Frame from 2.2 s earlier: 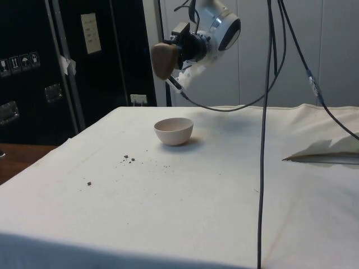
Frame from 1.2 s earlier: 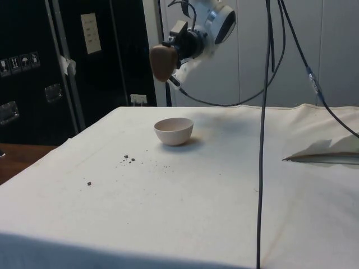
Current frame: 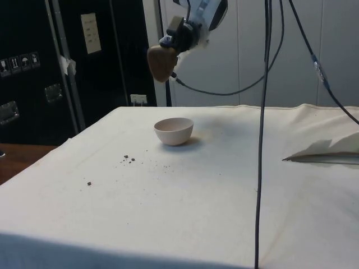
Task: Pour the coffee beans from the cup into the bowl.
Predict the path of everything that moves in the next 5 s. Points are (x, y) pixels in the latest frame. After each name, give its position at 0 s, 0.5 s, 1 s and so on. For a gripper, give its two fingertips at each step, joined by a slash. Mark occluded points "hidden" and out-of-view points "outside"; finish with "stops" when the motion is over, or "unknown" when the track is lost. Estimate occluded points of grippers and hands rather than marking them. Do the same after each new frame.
brown wooden cup: (162, 62) (162, 63) (161, 66) (160, 71) (160, 76) (159, 82) (159, 87) (159, 93) (158, 97) (156, 101) (153, 105)
black robot gripper: (162, 44)/(164, 50) (163, 46)/(164, 52) (163, 50)/(164, 55) (164, 57)/(164, 61) (164, 64)/(163, 67) (163, 72)/(162, 74) (162, 79)/(162, 81) (162, 85)/(161, 86) (161, 91)/(160, 91) (159, 95)/(158, 96) (156, 99)/(155, 99)

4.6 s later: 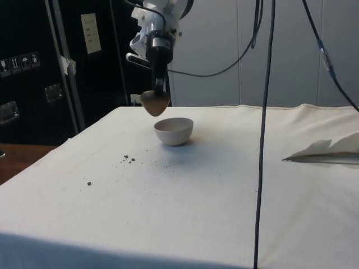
brown wooden cup: (155, 102) (152, 105) (149, 110) (152, 114) (151, 119) (149, 124) (149, 127) (150, 129) (150, 130) (149, 132) (146, 136)
black robot gripper: (158, 96)/(158, 96) (155, 100)/(154, 100) (151, 104)/(151, 104) (155, 109)/(154, 108) (155, 114)/(154, 113) (152, 120)/(151, 119) (152, 124)/(151, 122) (153, 128)/(152, 125) (154, 130)/(152, 127) (153, 132)/(151, 129) (150, 137)/(147, 134)

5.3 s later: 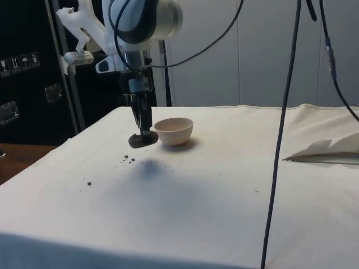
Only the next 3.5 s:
brown wooden cup: (144, 140) (142, 145) (140, 146) (137, 149) (138, 152) (138, 155) stops
black robot gripper: (147, 142)/(145, 138) (146, 147)/(144, 143) (144, 150)/(141, 146) (142, 153)/(139, 149) (144, 156)/(139, 151) (145, 159)/(138, 153) (144, 157)/(138, 151) (141, 146)/(139, 142)

